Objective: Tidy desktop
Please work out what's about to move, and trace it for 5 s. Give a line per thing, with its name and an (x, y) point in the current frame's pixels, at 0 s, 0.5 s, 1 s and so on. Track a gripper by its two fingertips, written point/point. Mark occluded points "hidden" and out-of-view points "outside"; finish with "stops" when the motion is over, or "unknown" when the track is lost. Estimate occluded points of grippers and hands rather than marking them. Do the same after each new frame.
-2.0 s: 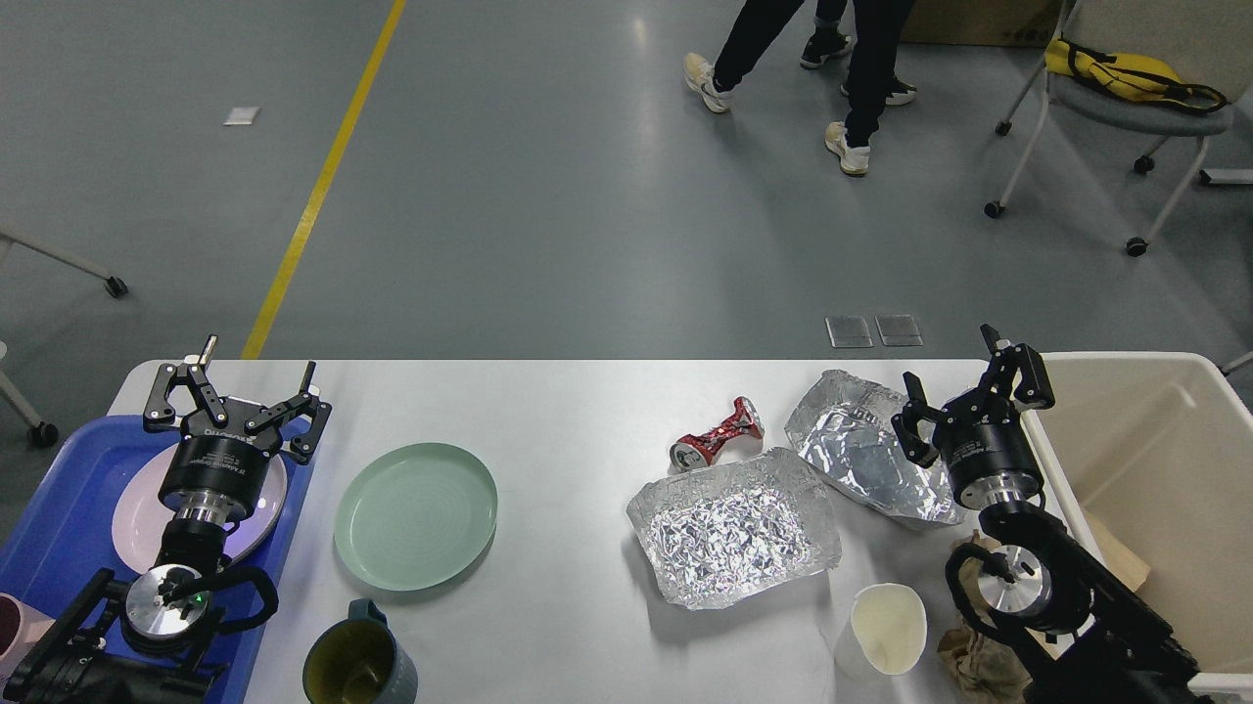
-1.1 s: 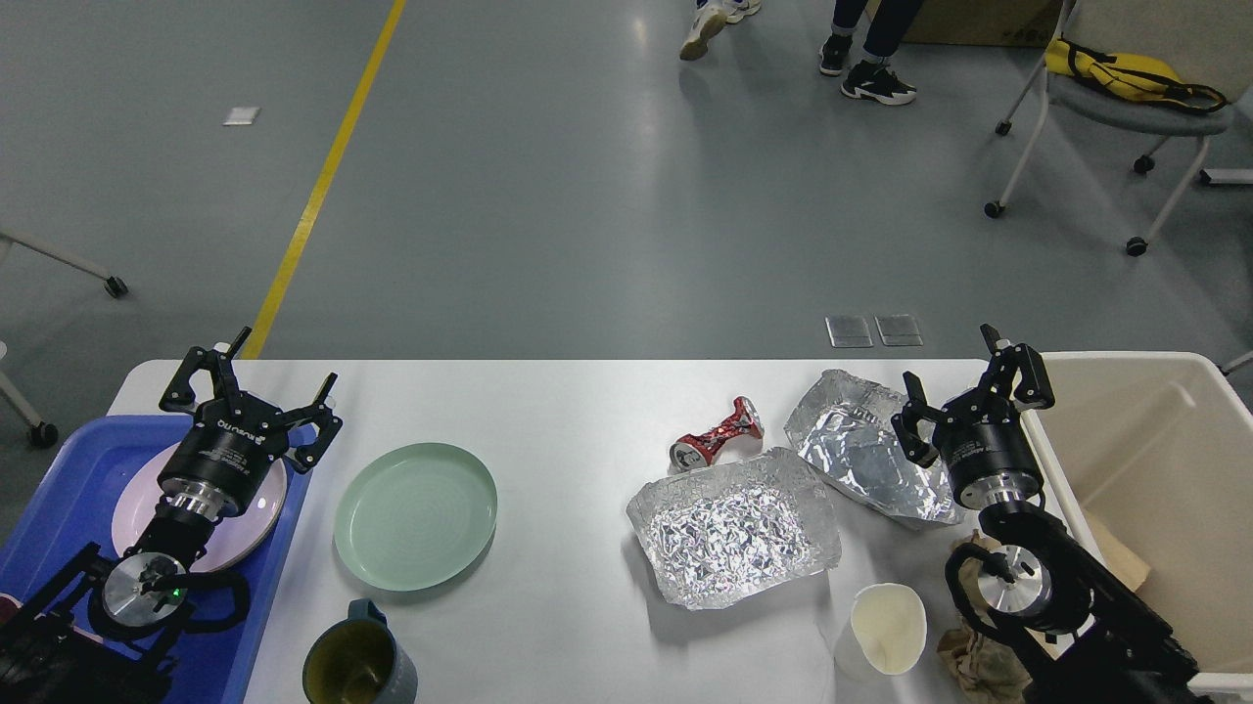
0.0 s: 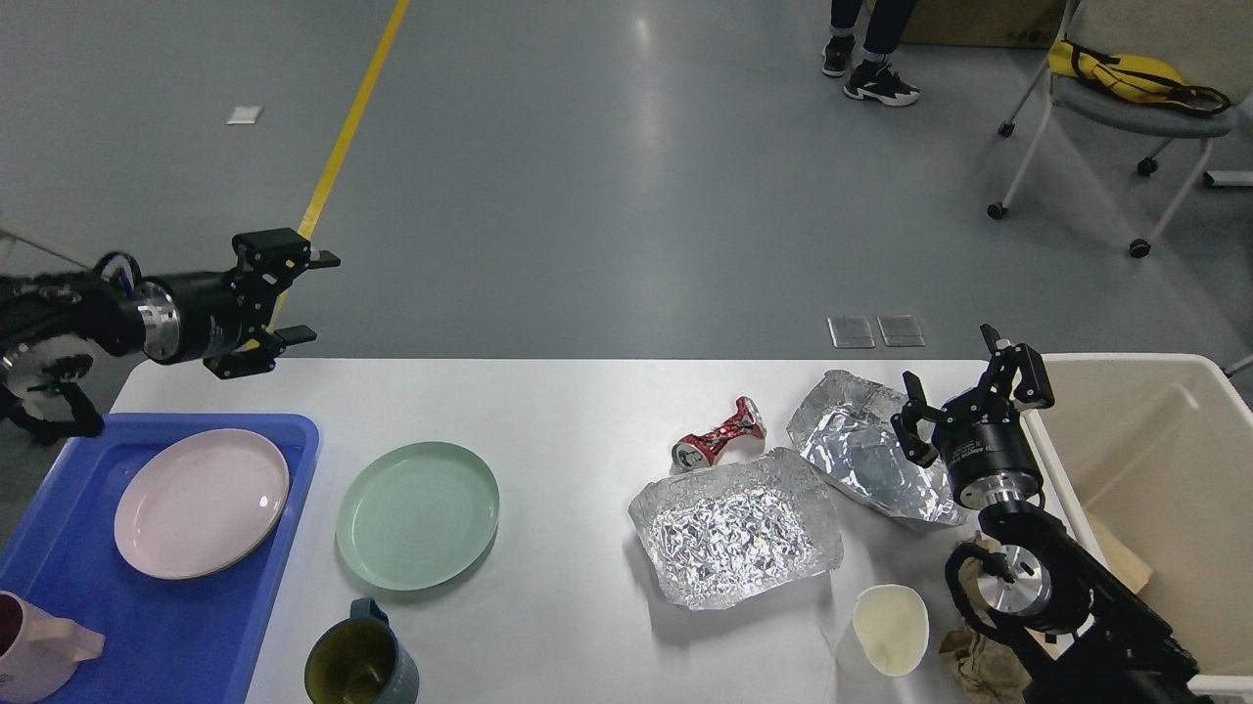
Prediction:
robot's left gripper: (329, 247)/(295, 311) (366, 246)/(291, 273) (394, 330)/(307, 335) (403, 271)/(312, 267) (428, 298)/(339, 288) (423, 296)/(334, 287) (421, 297)/(332, 288) (381, 403)/(291, 403) (369, 499)/(280, 507) (326, 584)/(235, 591) (296, 616)/(203, 621)

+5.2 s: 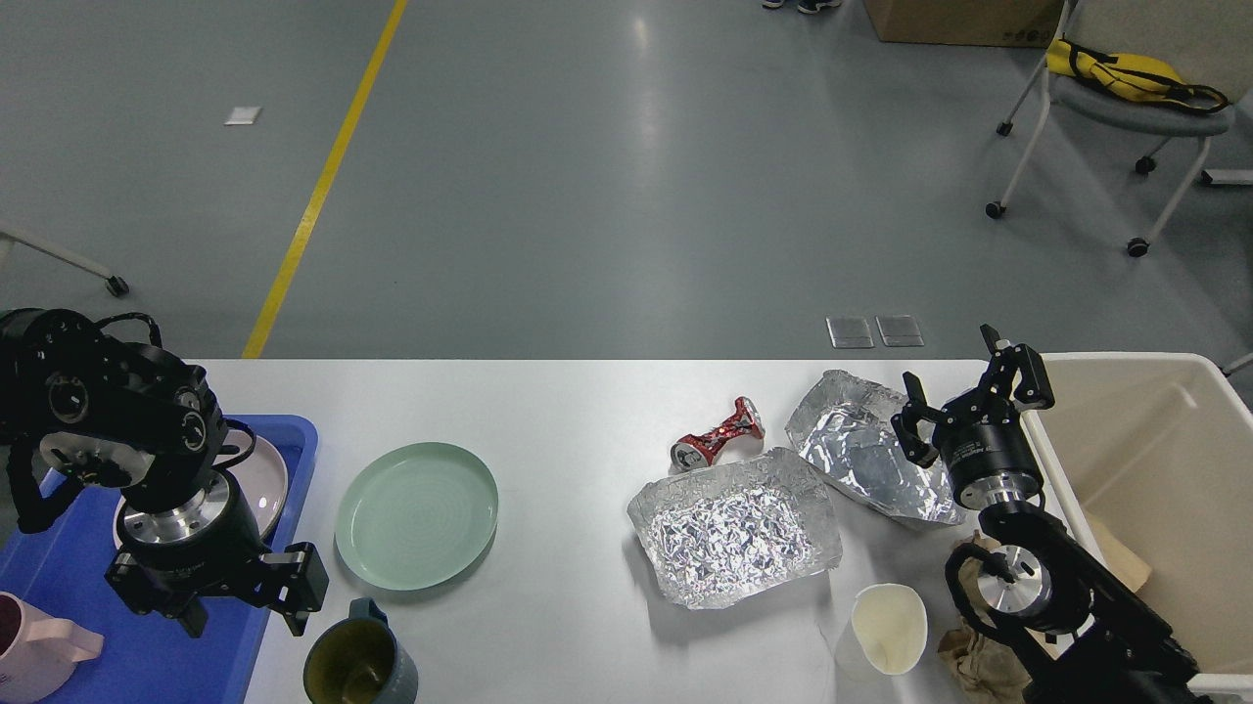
dark teal mug: (360, 659) (360, 659) (360, 659) (360, 659) (360, 659) (360, 659) (356, 661) (338, 647) (303, 540) (215, 498) (119, 630)
robot's left gripper: (302, 622)/(211, 623) (312, 631)/(219, 632) (324, 638)/(230, 642) (338, 632)/(245, 637) (365, 665)/(276, 671) (361, 678)/(278, 684) (330, 678)/(320, 678) (303, 687)/(303, 687) (275, 543)/(275, 543) (188, 471)/(188, 471) (68, 646)/(68, 646)

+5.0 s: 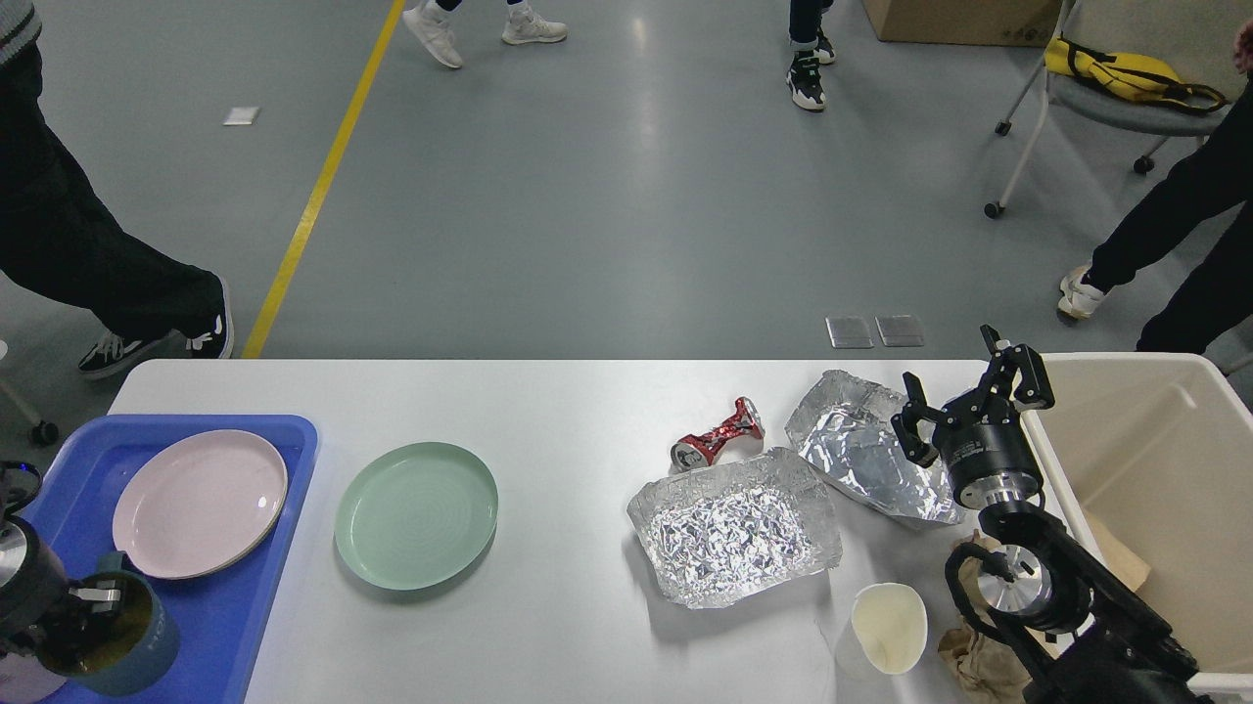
dark teal mug: (119, 630) (119, 643) (123, 657) stops
robot's left gripper: (70, 642)/(70, 642) (71, 678)/(71, 678) (102, 667)/(41, 684) (116, 629)/(3, 662) (182, 443)/(76, 479) (280, 464)/(186, 494) (314, 521)/(234, 566) (351, 538)/(285, 587) (353, 551)/(302, 589) (359, 556)/(328, 579) (348, 564)/(337, 573)

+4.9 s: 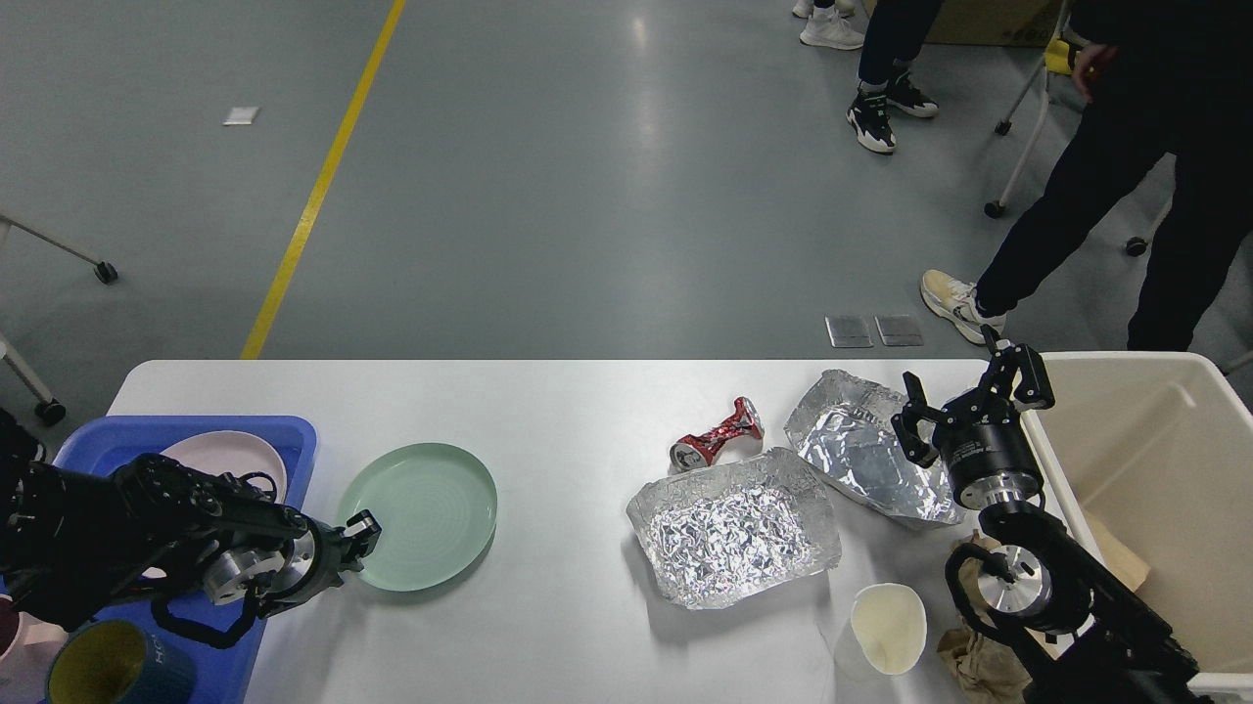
light green plate: (415, 516) (417, 530) (423, 534) (376, 406) (255, 323) (140, 426) (161, 497) (176, 495) (200, 503) stops
robot's left gripper: (349, 562)/(336, 572) (346, 576)/(346, 576) (350, 572)/(350, 572) (287, 428)/(287, 428) (142, 330)/(142, 330) (34, 463)/(34, 463) (69, 537)/(69, 537) (108, 519)/(61, 553) (125, 504)/(42, 564) (176, 411)/(120, 482) (268, 256)/(271, 338)

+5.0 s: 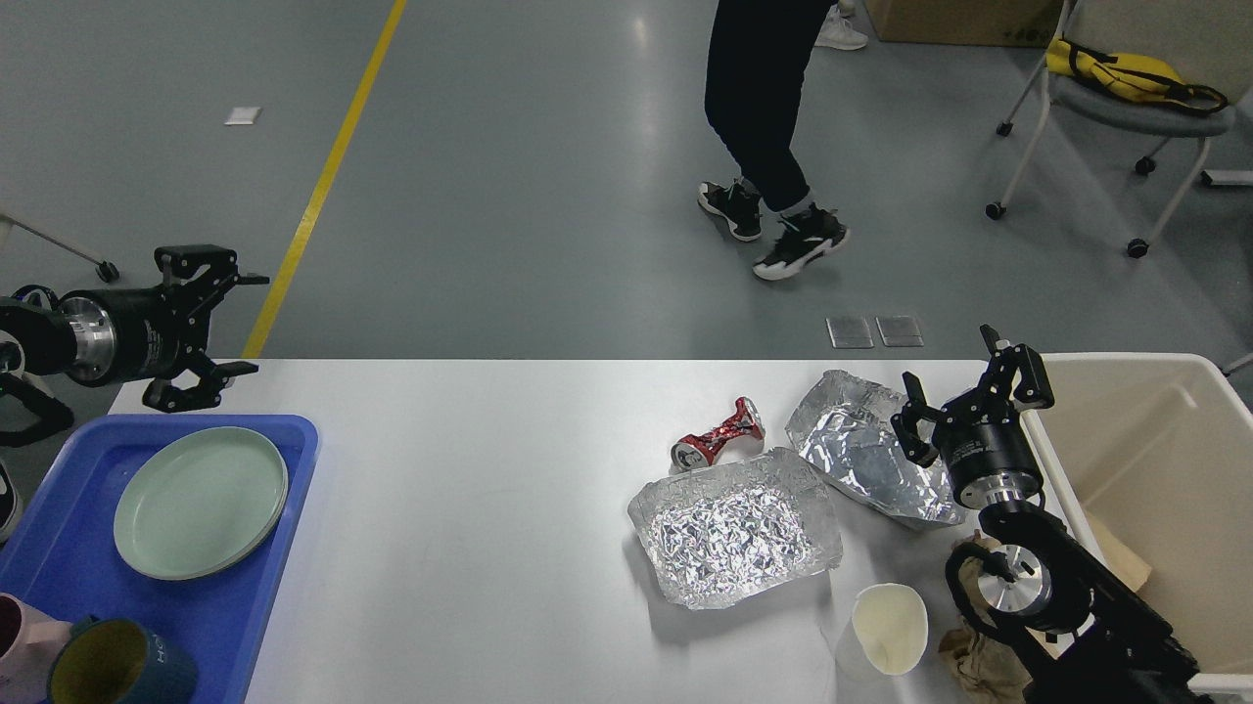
robot's left gripper: (267, 264)/(266, 346) (297, 226)/(345, 294) (280, 211)/(352, 260) (326, 273)/(393, 318) (310, 280)/(382, 320) stops
robot's right gripper: (979, 324)/(910, 368) (980, 324)/(910, 368) (980, 324)/(910, 368) (979, 324)/(909, 368) (979, 325)/(909, 368) (979, 324)/(910, 368) (979, 324)/(909, 368) (980, 324)/(910, 367) (983, 324)/(913, 368) (1112, 209)/(1017, 246) (1030, 86)/(980, 164)

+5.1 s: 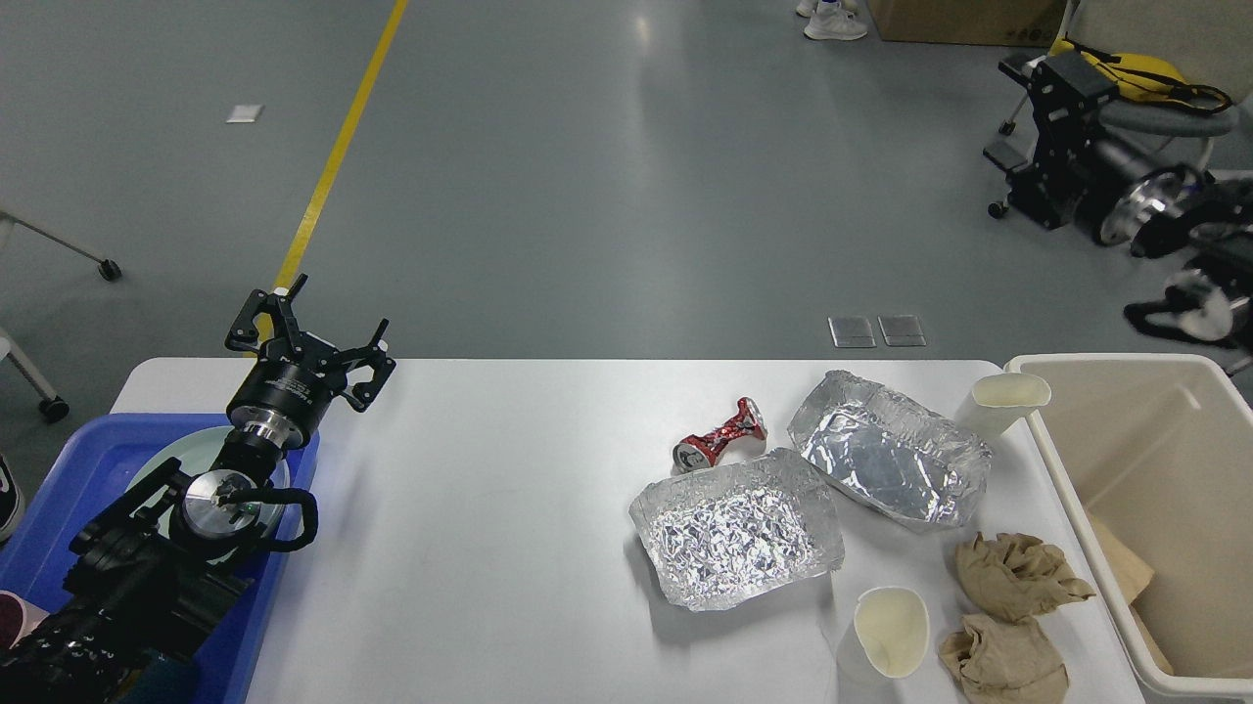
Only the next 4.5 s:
robot's right gripper: (999, 61)/(988, 141) (804, 150)/(854, 203) (796, 429)/(892, 430) (780, 407)/(876, 413) (799, 429)/(889, 441) (789, 435)/(876, 453) (736, 456)/(820, 490) (717, 514)/(798, 559) (713, 528)/(789, 577) (713, 534)/(789, 584)

